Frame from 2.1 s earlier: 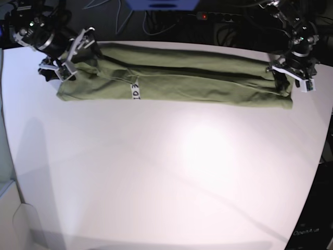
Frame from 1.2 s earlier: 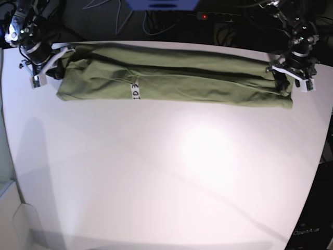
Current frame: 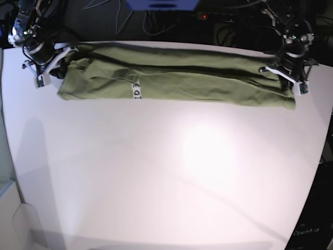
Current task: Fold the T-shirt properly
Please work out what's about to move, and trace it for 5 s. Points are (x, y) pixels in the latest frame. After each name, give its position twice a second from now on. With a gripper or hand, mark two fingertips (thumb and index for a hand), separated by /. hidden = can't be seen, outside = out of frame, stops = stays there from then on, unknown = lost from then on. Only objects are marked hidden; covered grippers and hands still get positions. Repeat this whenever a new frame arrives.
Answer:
olive green T-shirt: (176, 77) (177, 82) (174, 81) (173, 81) (169, 82) (164, 82) (159, 82) (158, 82) (155, 82) (148, 82) (148, 81)
human hand: outside outside (17, 83)/(13, 101) (18, 84)/(13, 102) (18, 85)/(13, 103) (18, 86)/(14, 104) (18, 86)/(14, 104) (18, 86)/(14, 104) (19, 88)/(14, 106) stops
robot's left gripper: (284, 92)/(281, 92) (276, 107)/(274, 106) (273, 101)/(271, 100) (269, 99)/(266, 98) (232, 88)/(229, 87) (192, 90)/(190, 88) (176, 83)/(174, 81) (187, 97)/(173, 88) (224, 86)/(214, 83) (221, 92)/(211, 88) (221, 88)/(211, 84)
robot's right gripper: (66, 79)/(65, 79) (73, 80)/(71, 81) (62, 88)/(61, 89) (77, 74)/(75, 75) (80, 84)/(79, 84) (89, 86)/(88, 86) (89, 86)/(88, 86) (88, 86)/(87, 86) (80, 84)/(73, 86) (78, 81)/(56, 87) (89, 80)/(68, 83)

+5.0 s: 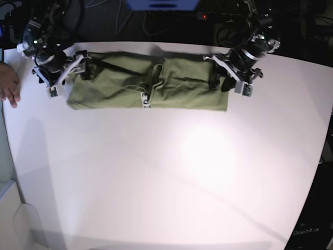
olive green T-shirt: (148, 81) (148, 81) (152, 82) (173, 86) (191, 93) (187, 97) (180, 97) (177, 97) (178, 97) (180, 96) (182, 95)
human hand: (19, 90)/(15, 107) (12, 79)/(10, 90) outside outside outside outside outside outside outside outside outside
robot's left gripper: (221, 88)/(211, 84) (221, 85)/(211, 82) (219, 85)/(208, 82) (218, 88)/(208, 85) (239, 94)/(229, 92) (222, 98)/(212, 95) (211, 97)/(201, 92) (220, 104)/(209, 99) (240, 92)/(230, 89) (226, 106)/(217, 104) (228, 108)/(218, 106)
robot's right gripper: (89, 80)/(68, 83) (80, 85)/(78, 86) (92, 90)/(90, 91) (139, 94)/(137, 95) (172, 101)/(171, 103) (190, 102)/(189, 104) (181, 106)/(180, 108) (181, 109)/(180, 111) (198, 103)/(197, 105) (203, 93)/(202, 96) (212, 91)/(211, 94)

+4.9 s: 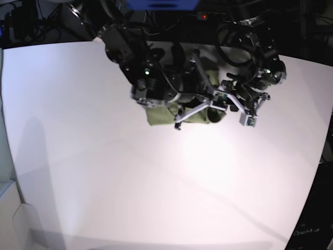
robot's left gripper: (228, 108)/(218, 106) (231, 106)/(221, 104) (233, 103)/(223, 100) (232, 103)/(222, 101) (231, 103)/(222, 101) (231, 103)/(221, 101) (231, 104)/(221, 101) (229, 105)/(219, 102) (229, 105)/(219, 102) (230, 104)/(221, 101) (232, 103)/(222, 101)
robot's right gripper: (211, 90)/(211, 92) (216, 84)/(205, 119) (188, 93)/(171, 126) (200, 83)/(183, 116) (203, 97)/(186, 129) (202, 104)/(192, 122) (207, 111)/(207, 112) (220, 113)/(219, 114) (221, 108)/(220, 109) (223, 104)/(215, 119) (234, 105)/(223, 131)

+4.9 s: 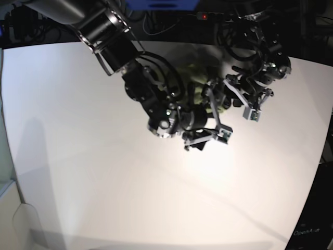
robot's left gripper: (232, 103)/(222, 101) (230, 104)/(221, 101) (230, 102)/(221, 100) (229, 103)/(220, 100) (230, 103)/(220, 100) (231, 102)/(221, 100) (261, 93)/(251, 91) (260, 91)/(250, 89) (260, 91)/(250, 89) (261, 91)/(251, 89) (251, 103)/(240, 101)
robot's right gripper: (231, 104)/(219, 128) (222, 122)/(209, 148) (138, 126)/(135, 130) (132, 96)/(131, 96) (147, 94)/(147, 95) (157, 88)/(156, 89) (151, 95)/(150, 96) (145, 104)/(144, 105) (162, 101)/(162, 103) (172, 95)/(171, 96) (170, 101)/(170, 102)

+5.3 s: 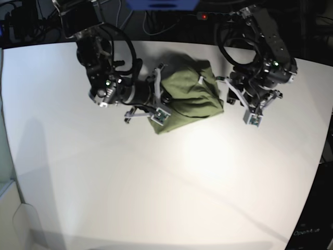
olive green T-shirt: (186, 97) (180, 103) (174, 103) (169, 103) (163, 103) stops
robot's left gripper: (240, 104)/(229, 101) (217, 108)/(207, 106) (195, 144)/(186, 142) (238, 121)/(228, 118) (199, 111)/(189, 108) (187, 136)/(178, 134) (229, 104)/(220, 101) (229, 87)/(219, 84) (230, 85)/(220, 81) (221, 111)/(210, 107) (168, 128)/(159, 122)
robot's right gripper: (170, 101)/(170, 102) (170, 101)/(169, 102) (162, 99)/(161, 100) (131, 119)/(130, 120) (127, 109)/(126, 110) (134, 92)/(133, 93) (124, 104)/(123, 105) (149, 102)/(148, 103) (173, 82)/(172, 83) (163, 86)/(162, 87) (161, 90)/(160, 91)

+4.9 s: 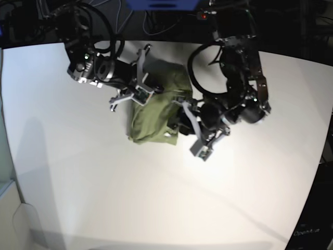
olive green T-shirt: (161, 104) (161, 104) (160, 105) (159, 104) (159, 104) (154, 106) (153, 106) (148, 107) (143, 107) (139, 107) (139, 108)
robot's left gripper: (181, 130)/(171, 124) (170, 125)/(160, 119) (168, 118)/(159, 115) (170, 144)/(161, 142) (171, 141)/(163, 139) (206, 163)/(198, 160) (254, 121)/(246, 120) (261, 102)/(252, 100) (275, 103)/(266, 101) (286, 91)/(277, 89) (304, 56)/(294, 54)
robot's right gripper: (162, 91)/(161, 92) (162, 90)/(161, 91) (162, 92)/(161, 93) (160, 89)/(160, 90) (158, 92)/(157, 93) (138, 106)/(137, 107) (168, 116)/(167, 117) (162, 130)/(162, 131) (154, 130)/(153, 130) (142, 140)/(141, 141) (88, 83)/(87, 83)

